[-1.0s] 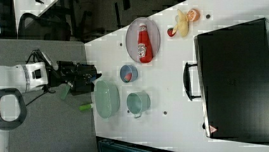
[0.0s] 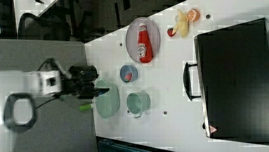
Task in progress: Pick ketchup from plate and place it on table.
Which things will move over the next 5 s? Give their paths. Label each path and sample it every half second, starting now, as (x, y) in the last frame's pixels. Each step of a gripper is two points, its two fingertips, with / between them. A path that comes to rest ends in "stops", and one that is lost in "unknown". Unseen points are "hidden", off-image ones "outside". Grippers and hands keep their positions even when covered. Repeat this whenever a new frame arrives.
red ketchup bottle: (144, 45) (144, 45) (144, 45) (144, 45) (144, 45) (145, 45) (143, 44) (137, 44) (131, 47) (125, 58) (119, 70)
black robot gripper: (109, 89)/(103, 91) (121, 78)/(115, 79) (133, 67)/(127, 66) (142, 49)/(135, 48) (148, 48)/(137, 47) (155, 47)/(140, 47) (151, 45)/(139, 46) (145, 47)/(134, 47) (140, 50)/(129, 50) (135, 62)/(123, 62) (131, 73)/(118, 75)

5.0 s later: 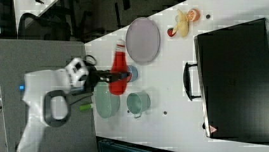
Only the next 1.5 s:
red ketchup bottle: (119, 71) (134, 77) (149, 84) (163, 91)
black robot gripper: (130, 74)/(118, 76) (140, 78)/(130, 80) (150, 83)/(142, 85) (161, 88)/(154, 89)

